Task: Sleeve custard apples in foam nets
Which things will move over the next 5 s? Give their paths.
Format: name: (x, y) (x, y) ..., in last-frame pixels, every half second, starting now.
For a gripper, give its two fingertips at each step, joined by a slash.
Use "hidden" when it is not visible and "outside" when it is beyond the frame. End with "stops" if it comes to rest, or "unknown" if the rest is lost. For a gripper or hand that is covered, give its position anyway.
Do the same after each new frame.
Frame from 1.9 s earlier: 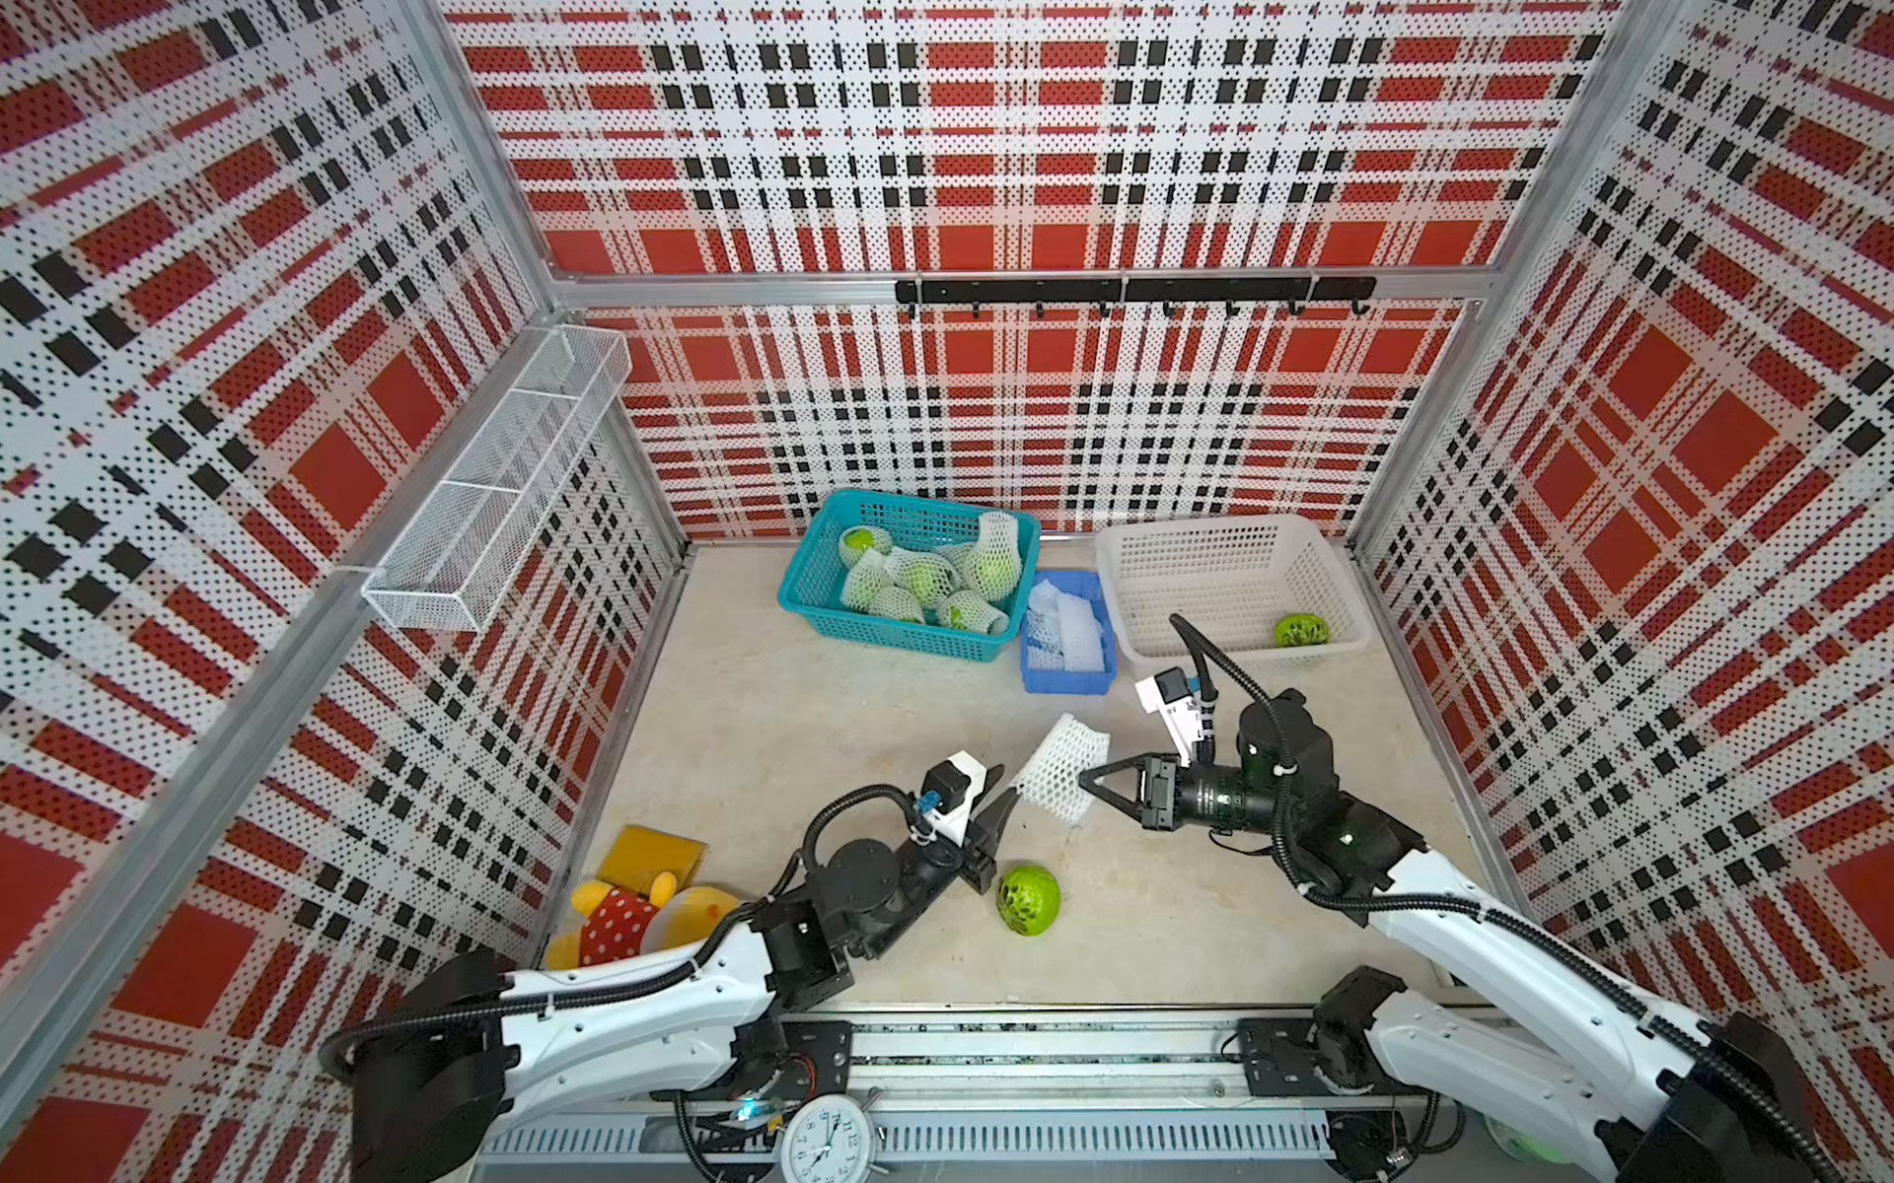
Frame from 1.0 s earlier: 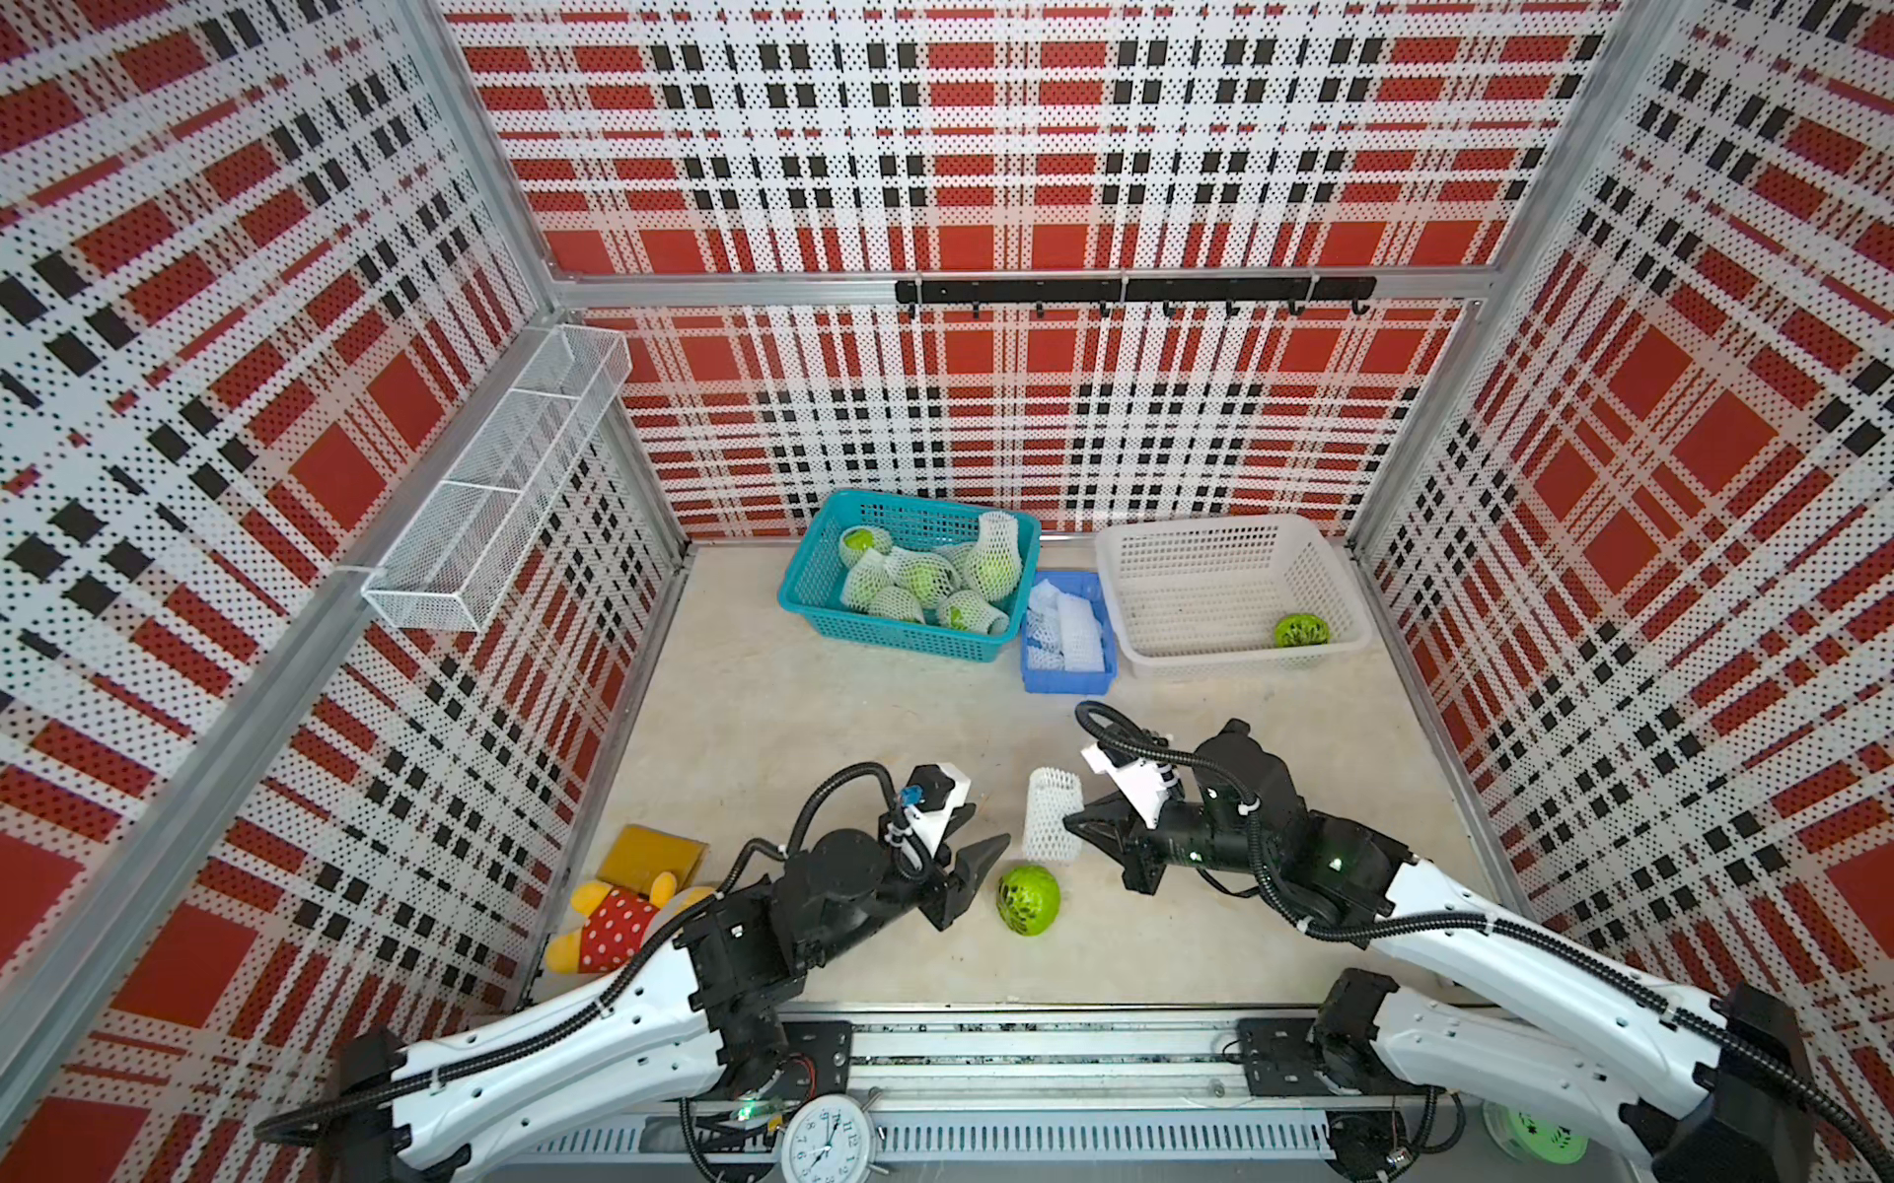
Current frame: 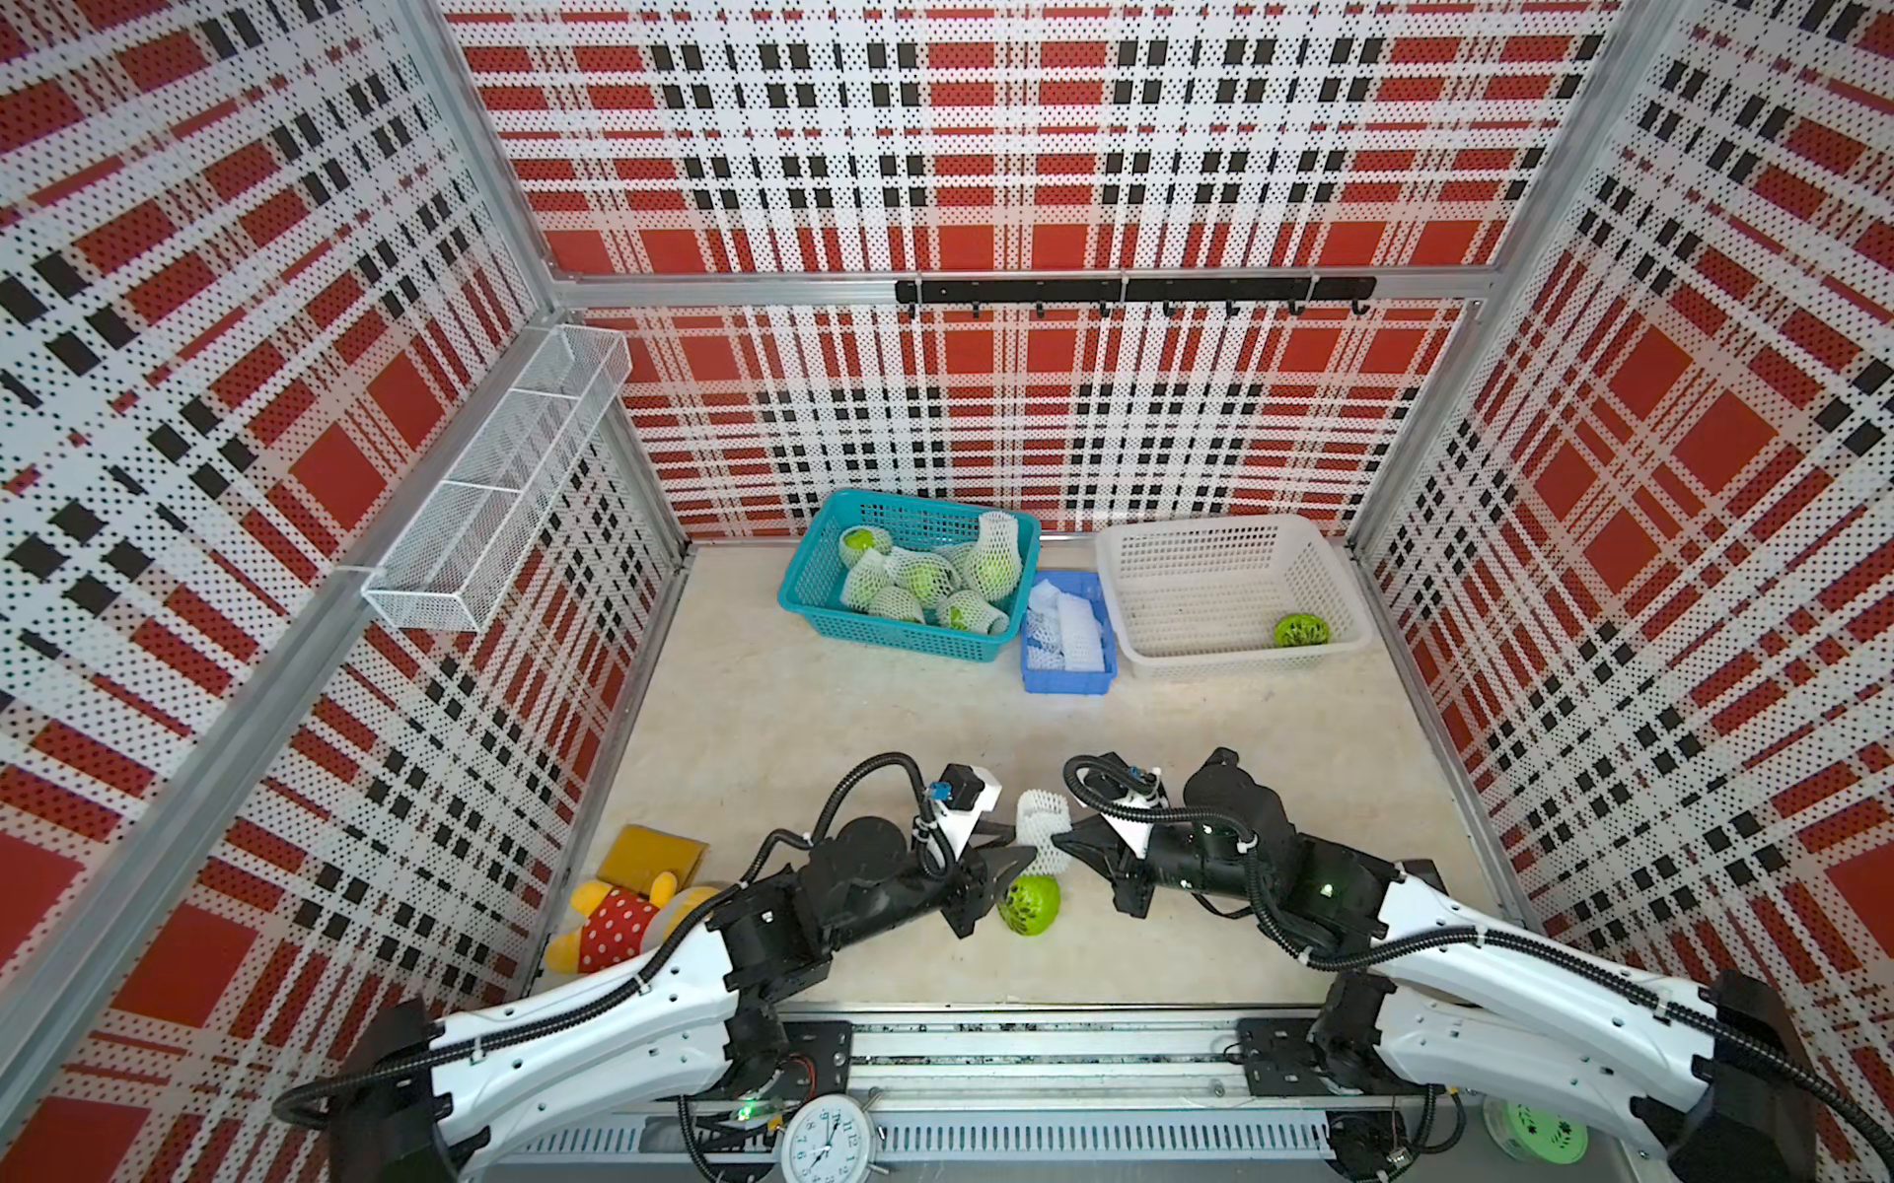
white foam net: (1042, 831) (1039, 831) (1031, 846) (1024, 861) (1021, 871) (1021, 877) (1021, 885) (1025, 890) stops
robot's left gripper: (1016, 831)/(1034, 851) (1016, 829)/(1025, 837) (1009, 842)/(1011, 844) (994, 858)/(995, 860) (999, 874)/(1001, 876) (998, 880)/(999, 882) (995, 890)/(996, 892) (1005, 895)/(1006, 897) (999, 870)/(1025, 911) (993, 857)/(1033, 914) (1006, 855)/(1044, 910)
robot's right gripper: (1052, 841)/(1054, 838) (1049, 841)/(1050, 838) (1046, 846)/(1047, 844) (1036, 858)/(1037, 856) (1034, 868)/(1035, 866) (1030, 872)/(1031, 869) (1041, 880)/(1042, 878) (1048, 886)/(1049, 884) (1058, 889)/(1059, 886) stops

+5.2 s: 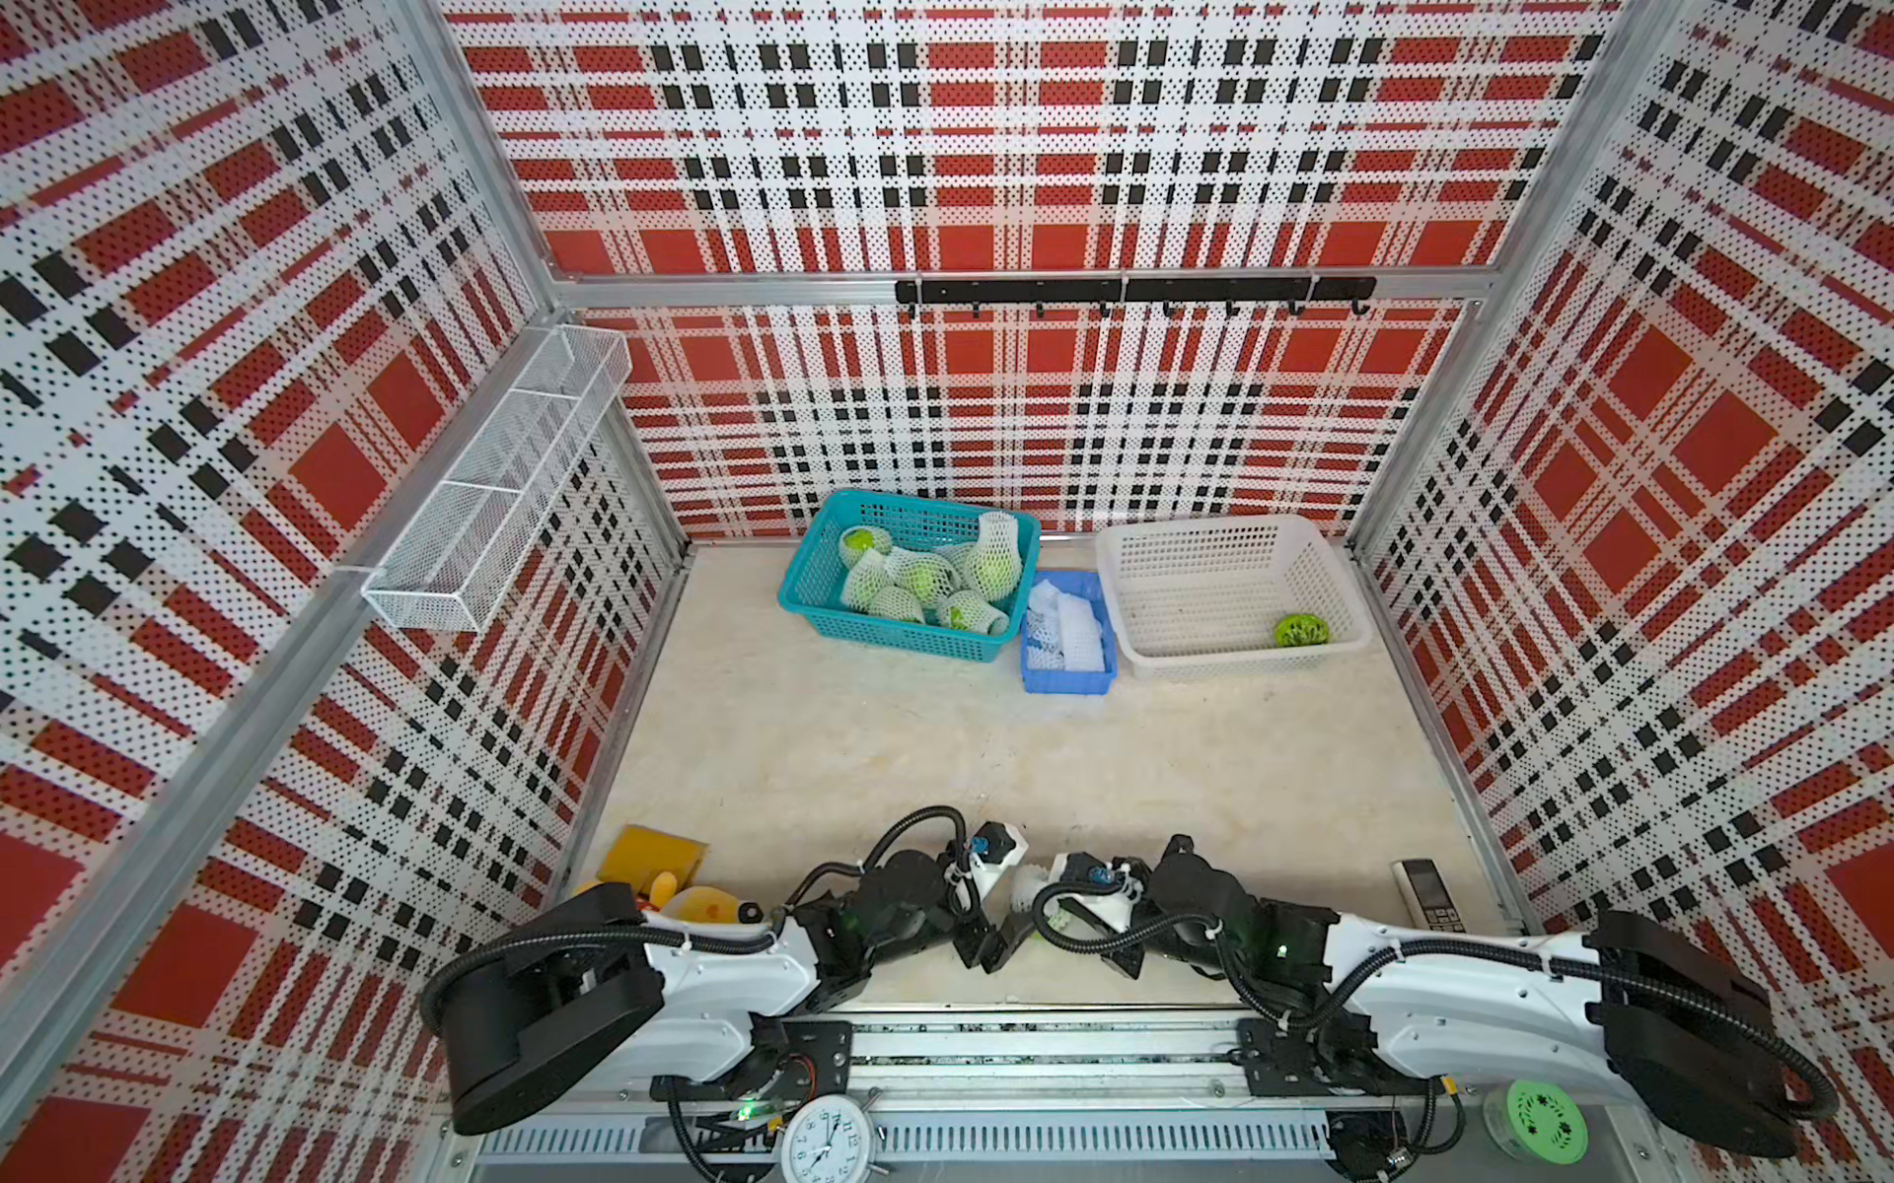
green custard apple: (1045, 899) (1048, 875) (1062, 861) (1065, 858) (1080, 849) (1080, 843) stops
white foam net: (1039, 893) (1042, 881) (1056, 861) (1056, 855) (1068, 846) (1065, 843) (1064, 835) stops
robot's left gripper: (1010, 857)/(1046, 913) (1021, 857)/(1052, 905) (1033, 854)/(1059, 895) (1041, 840)/(1065, 876) (1048, 834)/(1068, 862) stops
robot's right gripper: (1054, 902)/(1055, 899) (1058, 906)/(1059, 903) (1067, 883)/(1073, 869) (1062, 889)/(1082, 846) (1074, 872)/(1100, 823) (1112, 805)/(1142, 789) (1089, 827)/(1124, 819) stops

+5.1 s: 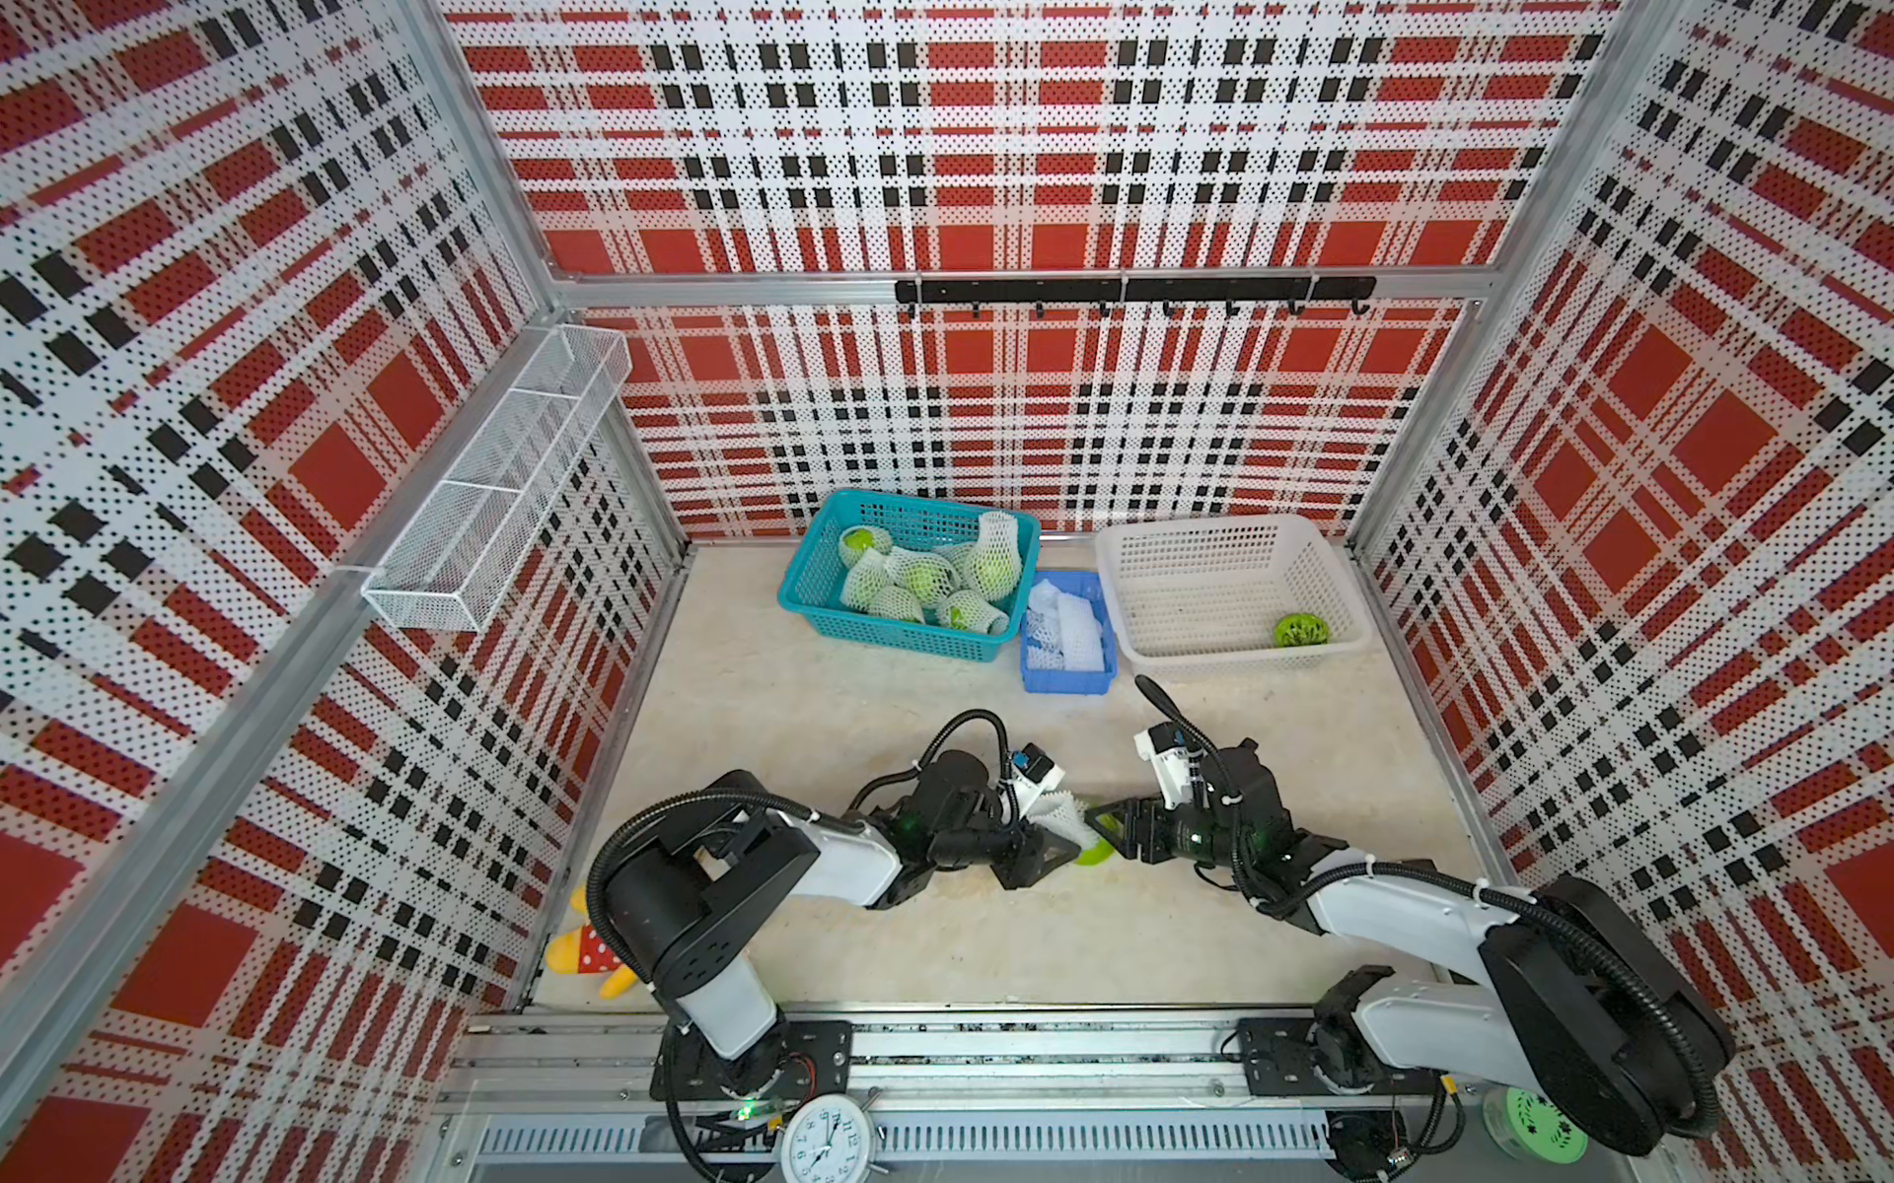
green custard apple: (1086, 834) (1089, 831) (1092, 828) (1098, 825) (1101, 822) (1107, 822) (1114, 824) (1122, 831) (1110, 781) (1088, 756) (1070, 735)
white foam net: (1062, 819) (1065, 813) (1071, 807) (1077, 801) (1086, 796) (1099, 794) (1112, 796) (1125, 813) (1122, 825) (1127, 761) (1104, 717)
robot's left gripper: (1059, 830)/(1077, 853) (1060, 828)/(1078, 850) (1063, 825)/(1081, 846) (1067, 824)/(1080, 839) (1075, 826)/(1077, 828) (1079, 823)/(1081, 825) (1096, 821)/(1097, 823) (1105, 844)/(1107, 846) (1095, 854)/(1097, 855) (1104, 801)/(1108, 806) (1079, 713)/(1086, 717)
robot's right gripper: (1086, 818)/(1110, 813) (1093, 806)/(1103, 804) (1096, 799)/(1097, 798) (1104, 797)/(1105, 797) (1112, 796)/(1113, 795) (1122, 797)/(1123, 797) (1139, 801)/(1140, 801) (1150, 815)/(1151, 815) (1158, 839)/(1159, 839) (1145, 782)/(1146, 782) (1117, 710)/(1118, 710)

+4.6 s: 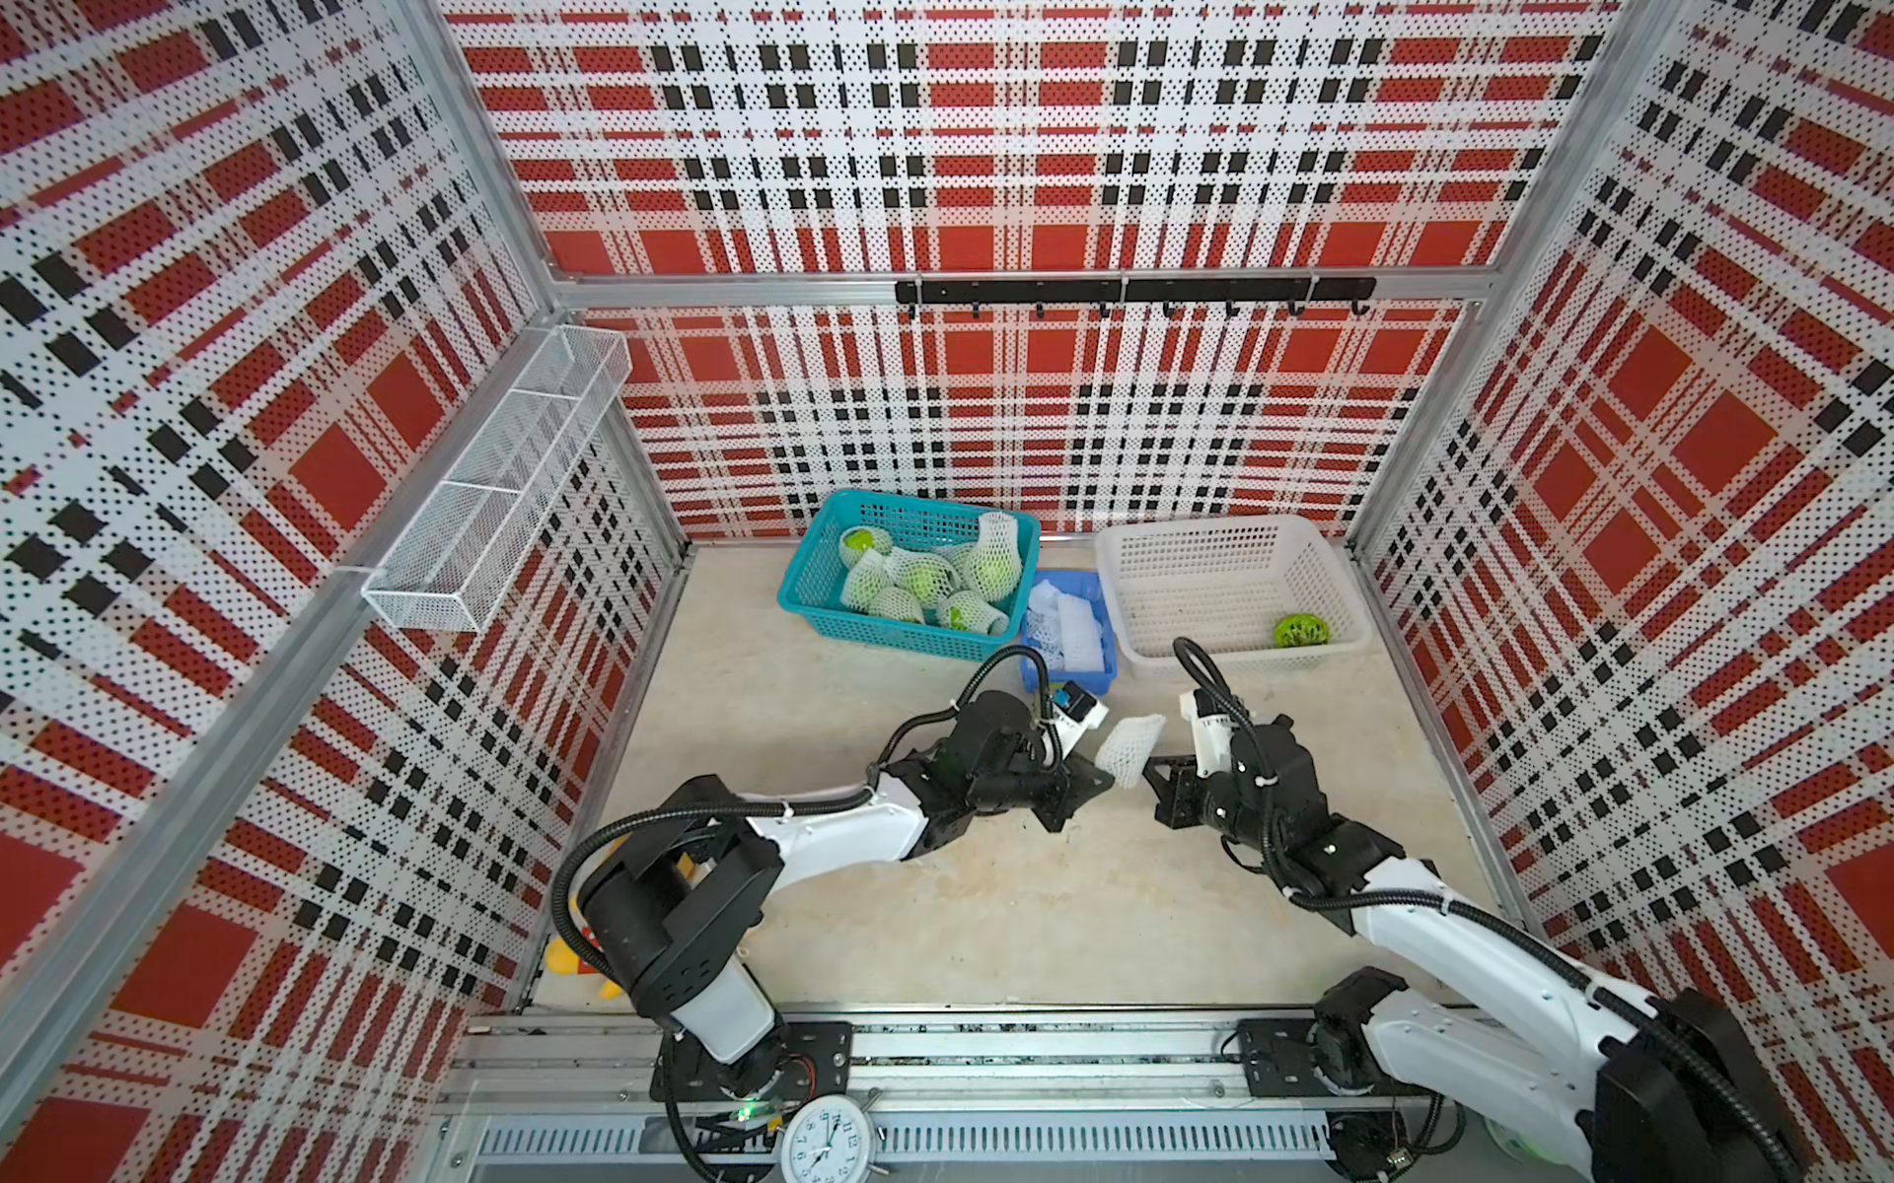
green custard apple: (1083, 751) (1066, 731) (1054, 717) (1047, 714) (1040, 711) (1039, 707) stops
white foam net: (1127, 748) (1098, 709) (1074, 688) (1060, 693) (1045, 688) (1039, 684) (1039, 700) (1034, 703) stops
robot's left gripper: (1106, 775)/(1111, 781) (1073, 710)/(1080, 714) (1046, 711)/(1052, 713) (1035, 716)/(1041, 717) (1024, 711)/(1028, 713) stops
robot's right gripper: (1143, 763)/(1145, 763) (1109, 704)/(1110, 704) (1083, 692)/(1084, 692) (1078, 698)/(1079, 698) (1074, 690)/(1076, 691) (1070, 691)/(1071, 691) (1070, 698)/(1071, 698) (1071, 697)/(1072, 697) (1058, 657)/(1079, 657) (1029, 662)/(1069, 669) (1027, 671)/(1064, 691)

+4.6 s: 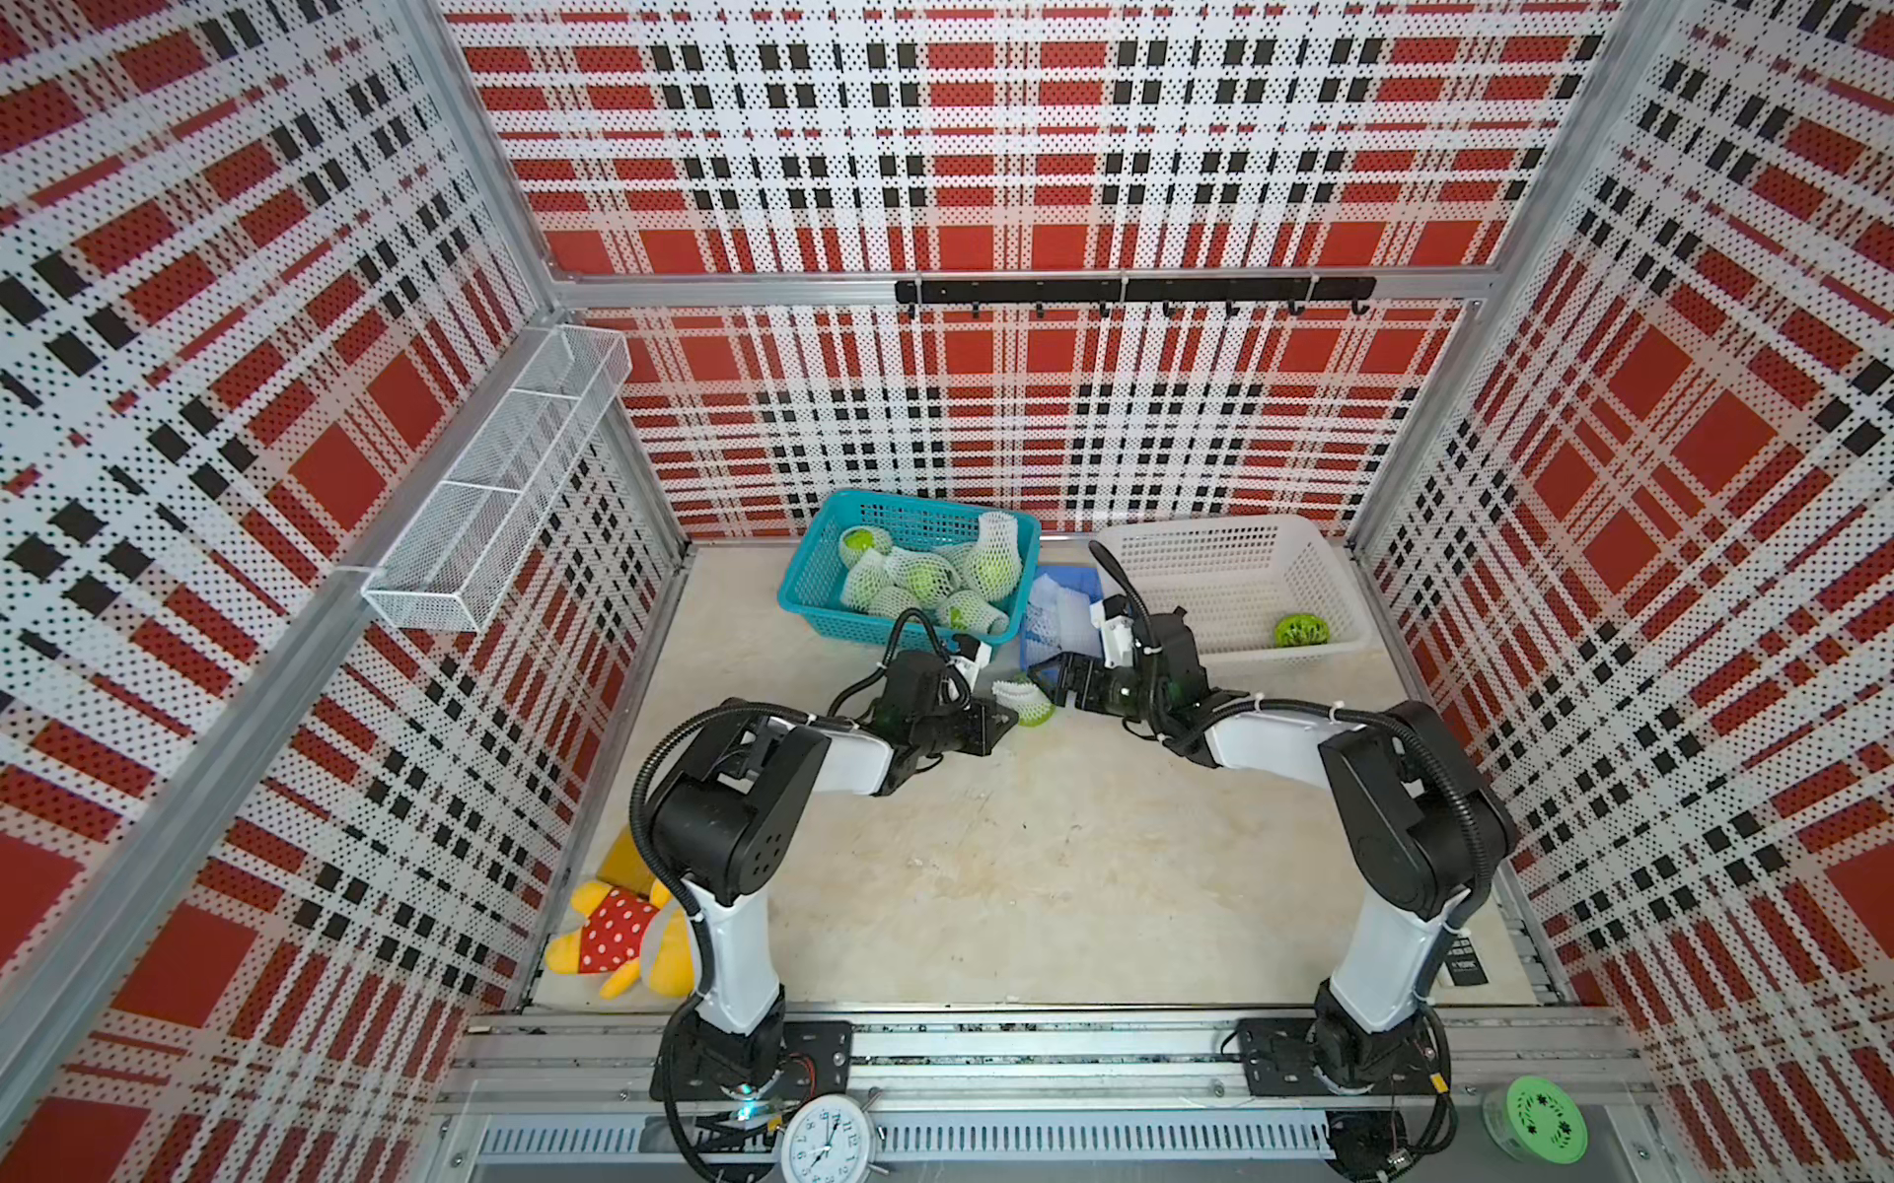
green custard apple: (1030, 701) (1026, 698) (1023, 696) (1019, 702) (999, 711) (992, 710) (991, 709) (991, 708) (991, 709) (991, 715) (1033, 802)
white foam net: (1021, 701) (1021, 702) (1021, 703) (1014, 717) (1000, 757) (997, 764) (951, 732) (893, 694) (860, 673) (863, 677) (896, 689)
robot's left gripper: (1013, 717)/(1016, 717) (1013, 716)/(1017, 716) (1013, 716)/(1017, 717) (1011, 732)/(1015, 733) (1005, 758)/(1009, 760) (986, 799)/(991, 801) (923, 709)/(929, 709) (857, 706)/(864, 706) (866, 711)/(872, 711) (867, 717)/(873, 717) (885, 724)/(890, 725)
robot's right gripper: (1030, 670)/(1071, 679) (1025, 674)/(1062, 696) (1020, 680)/(1041, 699) (1026, 697)/(1042, 713) (1016, 747)/(1030, 757) (1042, 786)/(1067, 794) (1047, 685)/(1099, 677) (973, 714)/(1032, 691) (964, 728)/(1018, 710) (964, 713)/(1006, 700) (1013, 785)/(1058, 765)

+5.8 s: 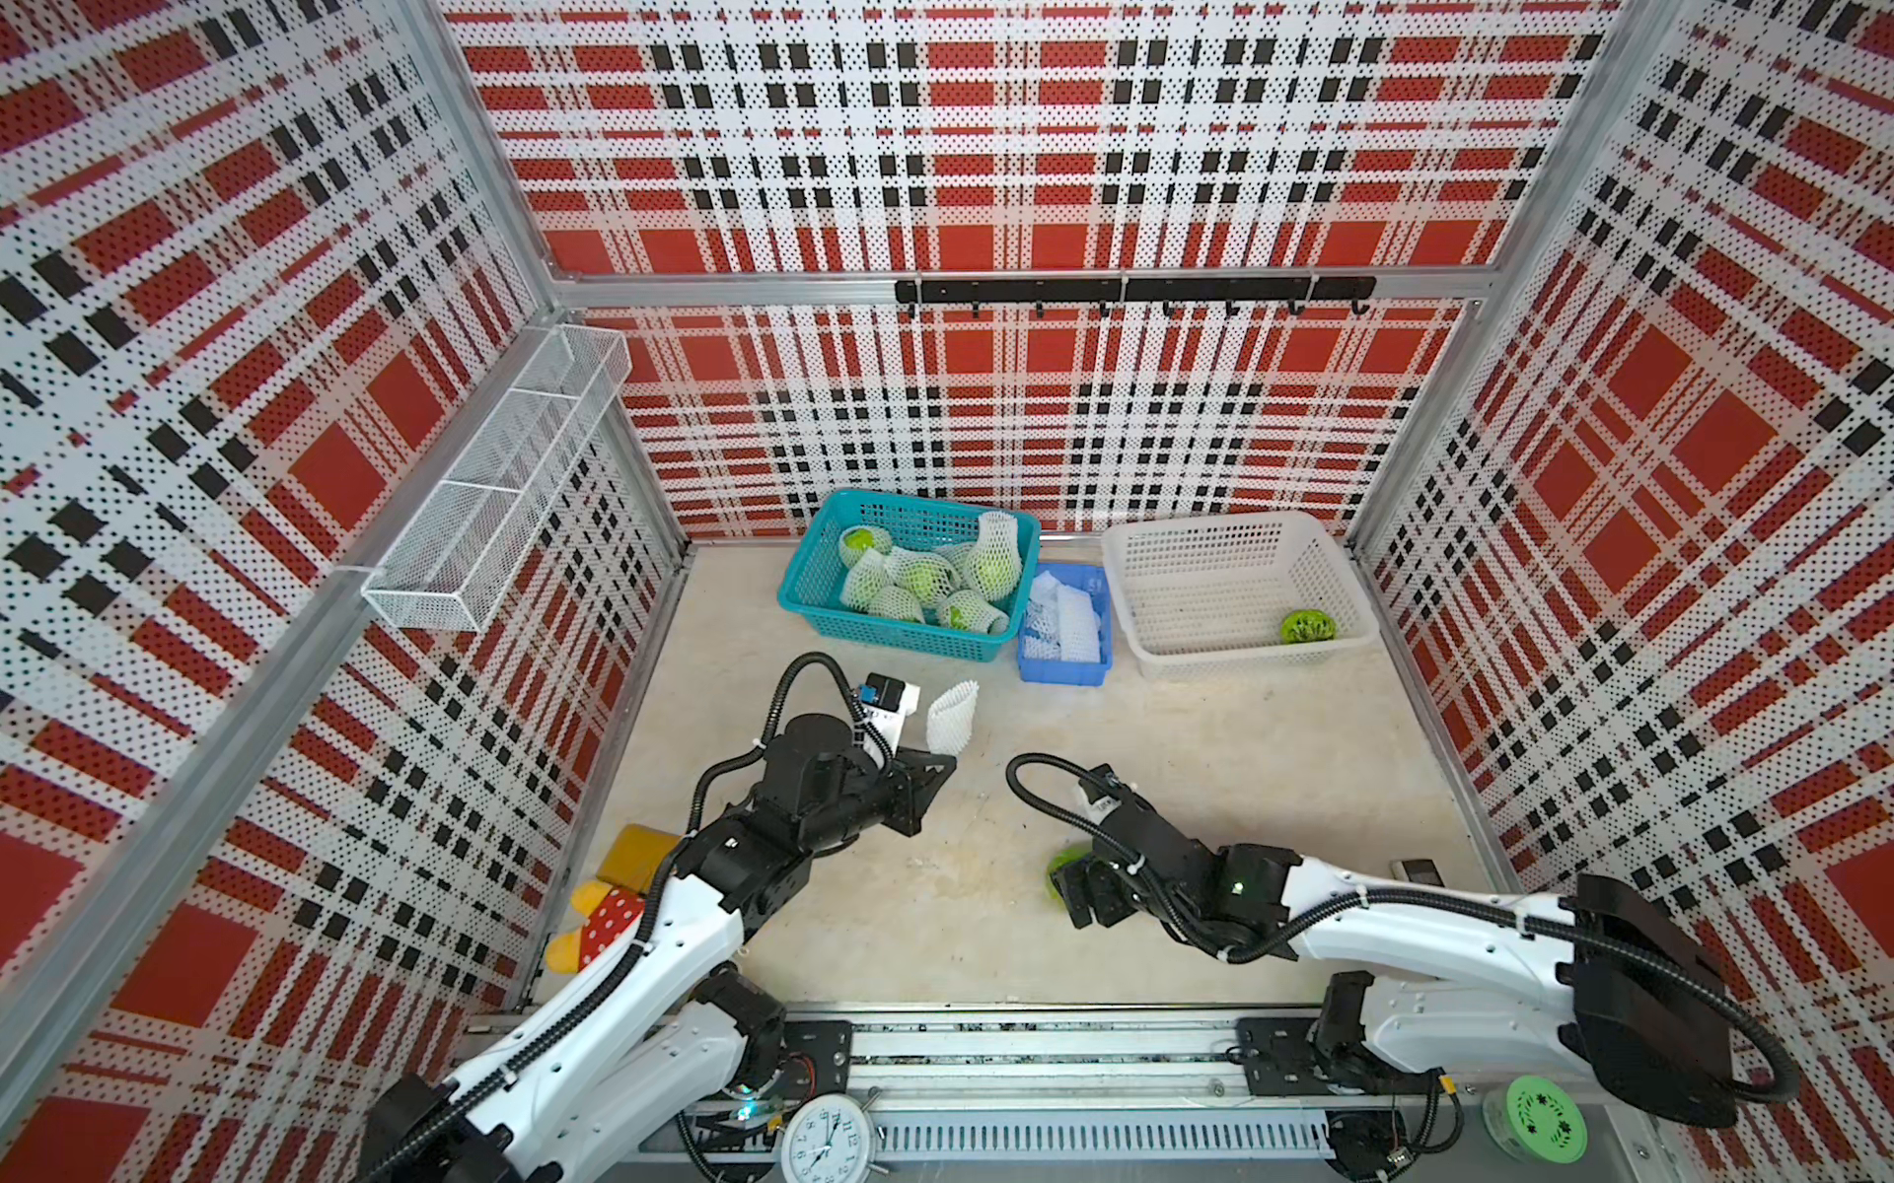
white foam net: (950, 719) (996, 736) (1041, 753) (1058, 755) (1056, 747) (1059, 756) (1065, 780) stops
robot's left gripper: (949, 762)/(956, 764) (1006, 770)/(1010, 774) (1052, 815)/(1054, 818) (1058, 809)/(1060, 811) (1060, 807)/(1063, 809) (1042, 792)/(1060, 812) (1027, 792)/(1036, 806) (1041, 810)/(1049, 825) (1049, 814)/(1062, 843) (1054, 815)/(1061, 830) (1053, 814)/(1054, 816)
robot's right gripper: (1053, 874)/(1116, 843) (1081, 784)/(1123, 748) (1053, 820)/(1071, 780) (1062, 796)/(1075, 773) (1059, 785)/(1066, 772) (1075, 770)/(1076, 768) (1072, 808)/(1073, 806) stops

